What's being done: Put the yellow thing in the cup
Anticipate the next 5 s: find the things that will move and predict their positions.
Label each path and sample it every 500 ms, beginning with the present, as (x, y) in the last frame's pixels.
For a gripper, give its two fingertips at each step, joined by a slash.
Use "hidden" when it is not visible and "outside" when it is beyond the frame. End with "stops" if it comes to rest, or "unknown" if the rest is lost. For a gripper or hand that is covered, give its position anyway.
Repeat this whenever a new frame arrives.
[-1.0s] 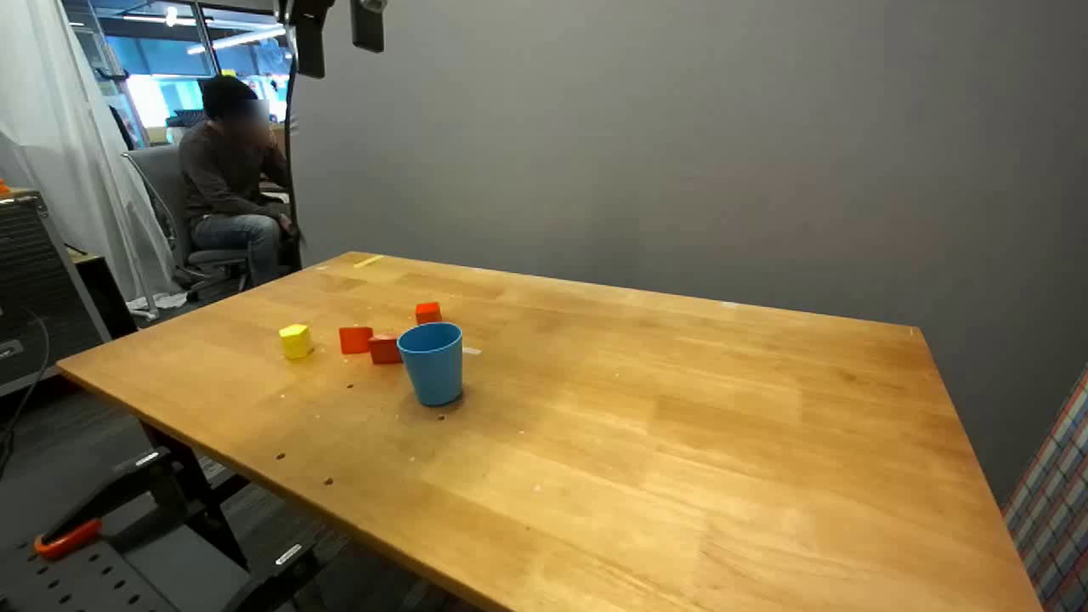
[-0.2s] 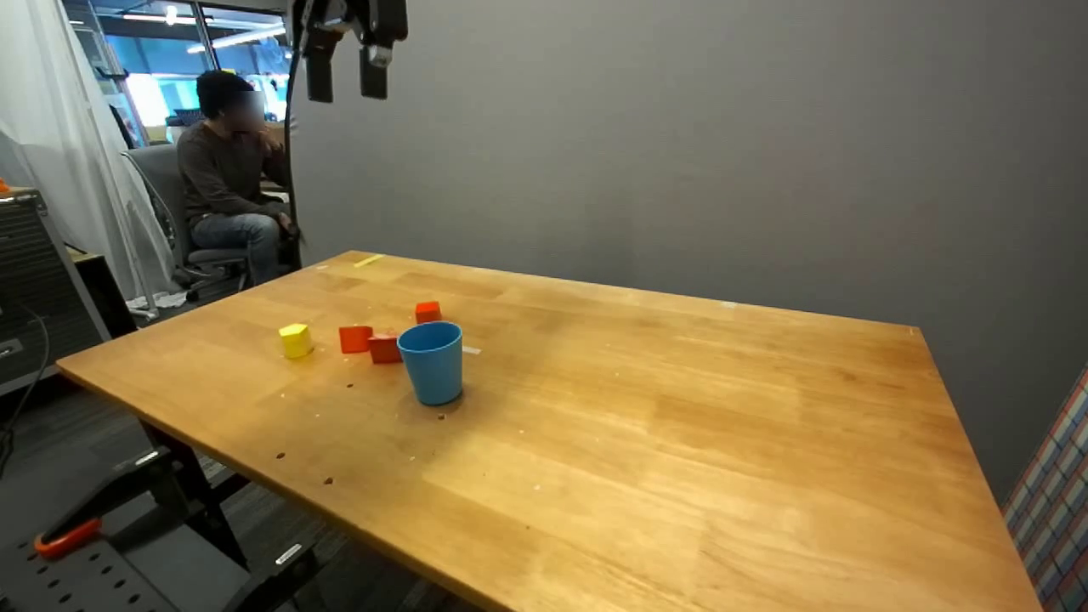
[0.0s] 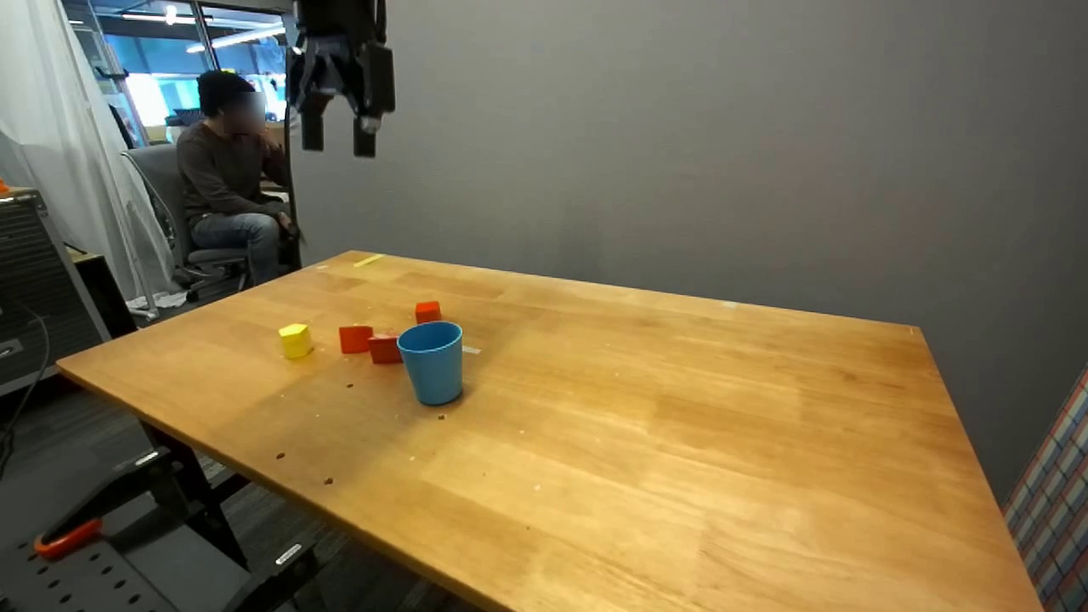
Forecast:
yellow hexagonal block: (296, 342) (296, 342) (296, 342) (295, 342) (285, 340) (277, 343) (277, 343) (275, 343) (333, 311) (394, 275) (433, 277)
gripper: (366, 155)/(317, 151) (340, 278)/(291, 272) (333, 330)/(284, 327) (325, 339)/(276, 337) (311, 341)/(261, 338) (302, 338)/(251, 335) (301, 343)/(249, 340) (287, 346)/(260, 345) (333, 313)/(309, 313) (403, 265)/(382, 264) (433, 284)/(416, 279)

